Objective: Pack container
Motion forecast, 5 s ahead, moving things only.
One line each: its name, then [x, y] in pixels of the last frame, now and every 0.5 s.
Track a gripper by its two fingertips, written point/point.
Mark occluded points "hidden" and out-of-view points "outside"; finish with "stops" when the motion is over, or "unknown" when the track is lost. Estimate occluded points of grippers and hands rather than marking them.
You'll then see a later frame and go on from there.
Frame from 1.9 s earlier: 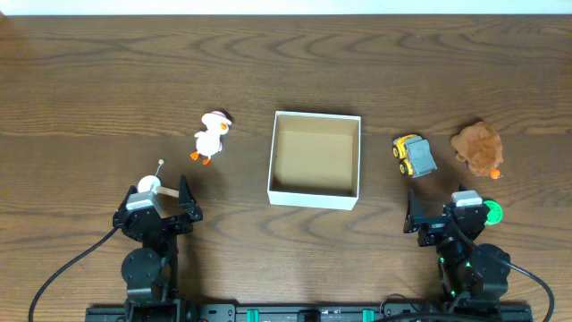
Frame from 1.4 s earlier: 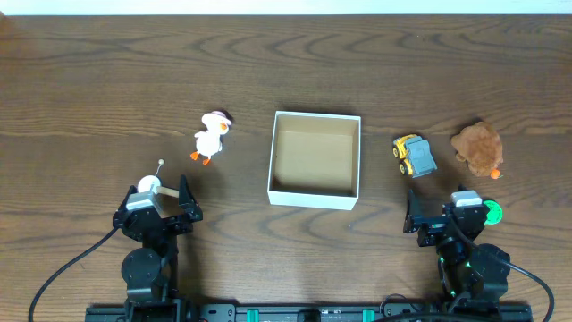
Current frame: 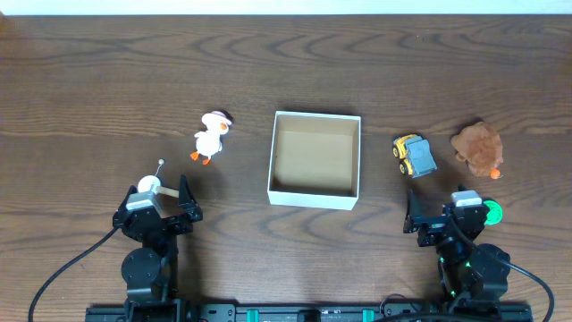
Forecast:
robot's left gripper: [137, 187]/[183, 178] [137, 187]/[183, 178] [137, 187]/[183, 178] [137, 187]/[183, 178] [137, 187]/[183, 178] [137, 187]/[183, 178] [137, 187]/[183, 178] [137, 186]/[182, 176] [138, 177]/[182, 165] [130, 146]/[178, 133] [117, 160]/[164, 143]
robot's right gripper: [409, 190]/[457, 186] [409, 190]/[456, 186] [409, 190]/[457, 186] [409, 190]/[456, 186] [409, 190]/[456, 186] [409, 190]/[456, 186] [409, 190]/[456, 186] [410, 190]/[457, 186] [417, 180]/[464, 182] [426, 134]/[476, 137] [422, 103]/[471, 106]

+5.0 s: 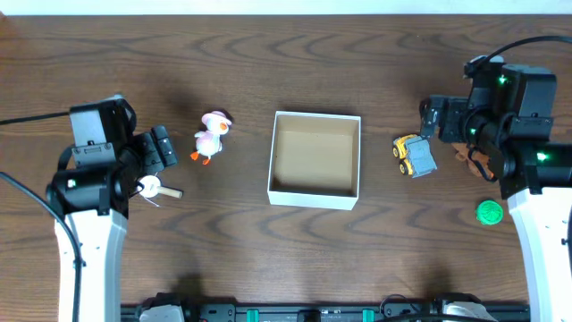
white cardboard box: [315, 160] [315, 160] [315, 160] [315, 160] [315, 160] [315, 160] [315, 160] [315, 160] [320, 152] [328, 140] [328, 140]
yellow and grey toy truck: [415, 156] [415, 156] [415, 156] [415, 156] [415, 156] [404, 131] [384, 110] [349, 130] [337, 136] [347, 129] [338, 132]
robot's left gripper: [117, 160]/[164, 143] [125, 169]/[169, 152] [126, 165]/[170, 148] [126, 164]/[170, 147] [126, 164]/[170, 147] [125, 161]/[169, 144] stops
robot's right gripper: [422, 103]/[471, 106] [414, 120]/[459, 130] [397, 150]/[439, 155] [402, 161]/[434, 158] [409, 161]/[427, 158] [408, 157]/[427, 155] [367, 97]/[387, 93] [305, 127]/[326, 125] [332, 135]/[352, 137] [339, 130]/[358, 132] [333, 132]/[354, 133]

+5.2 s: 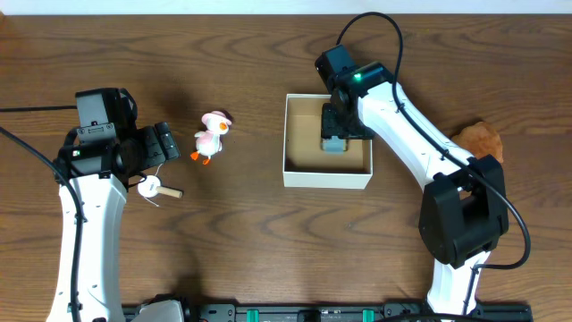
brown plush animal: [478, 149] [478, 149] [478, 149] [478, 149] [476, 150] [473, 150] [466, 149] [415, 93] [337, 80] [307, 111] [309, 131]
robot's right gripper: [331, 132]/[357, 133] [331, 127]/[359, 125] [416, 98]/[467, 99] [482, 131]/[532, 136] [470, 140]/[514, 135] [458, 160]/[495, 153] [470, 152]/[472, 152] [427, 98]/[429, 97] [324, 83]/[326, 83] [312, 116]/[314, 116] [300, 127]/[319, 128]

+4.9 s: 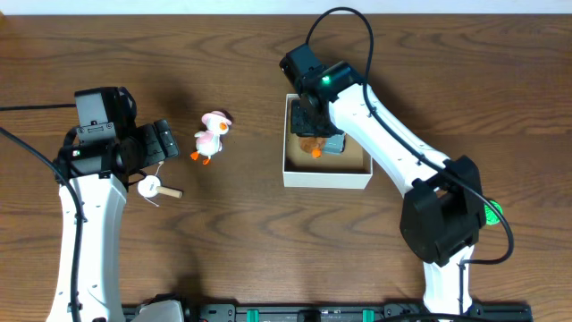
white plush duck with pink hat: [211, 137] [211, 137] [211, 137] [211, 137] [211, 137] [211, 137] [211, 137] [211, 137] [212, 137] [214, 135] [214, 123]
robot's left gripper: [124, 155]/[168, 138] [124, 155]/[168, 138] [123, 154]/[168, 137] [125, 137]/[171, 124] [156, 111]/[199, 110] [175, 132]/[214, 135] [181, 134]/[220, 138] [193, 133]/[230, 140] [198, 142]/[226, 147] [207, 144]/[216, 145] [210, 128]/[211, 128]
robot's right gripper: [307, 128]/[315, 129] [287, 116]/[318, 117] [303, 105]/[346, 102] [417, 90]/[465, 108] [439, 93]/[486, 115] [444, 93]/[491, 116] [444, 93]/[491, 116] [444, 97]/[491, 119] stops

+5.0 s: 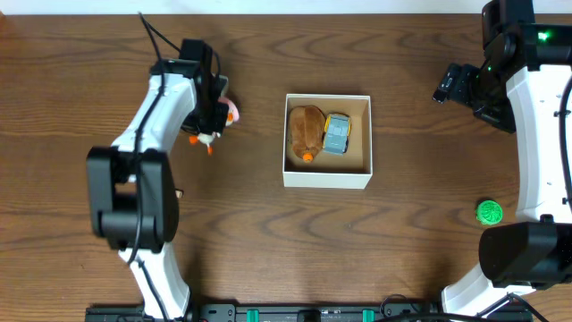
white plush duck with pink hat: [214, 123] [274, 113] [302, 131] [309, 141] [313, 160] [317, 163] stops
robot's left gripper: [210, 128]/[211, 128] [260, 106]/[261, 106] [295, 137]/[296, 137] [287, 128]/[311, 152] [285, 114]/[315, 144] [265, 100]/[300, 126] [135, 89]/[184, 87] [125, 89]/[173, 82] stops
robot's right gripper: [444, 100]/[491, 122] [444, 98]/[491, 120] [444, 98]/[491, 120] [444, 97]/[491, 119] [444, 97]/[491, 118] [446, 103]/[494, 124] [480, 126]/[530, 152] [502, 169]/[541, 208] [483, 193]/[514, 229] [474, 200]/[505, 234] [473, 199]/[501, 230]

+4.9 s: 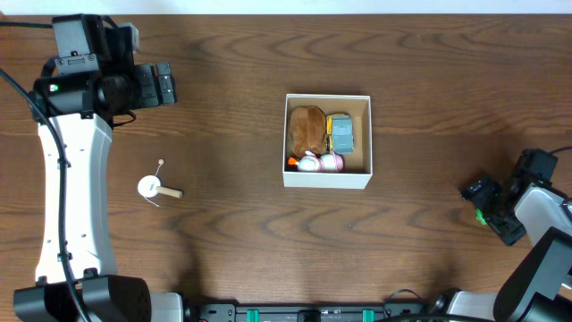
round green toy: [489, 212] [489, 212] [488, 212] [486, 208] hidden hidden hidden hidden [325, 147] stops
robot's left gripper: [125, 89]/[173, 82] [125, 89]/[173, 82] [125, 89]/[173, 82] [125, 90]/[173, 83] [127, 96]/[173, 85] [120, 114]/[165, 95] [119, 117]/[164, 96] [119, 117]/[164, 96] [121, 140]/[163, 113] [146, 197]/[172, 159] [158, 205]/[176, 167]
robot's right gripper: [472, 198]/[502, 231] [475, 202]/[498, 226] [479, 205]/[495, 221] [478, 206]/[494, 222] [450, 129]/[473, 134] [353, 129]/[374, 119] [325, 143]/[343, 132] [315, 149]/[350, 127] [380, 87]/[426, 82] [440, 83]/[488, 92] [440, 84]/[487, 93]

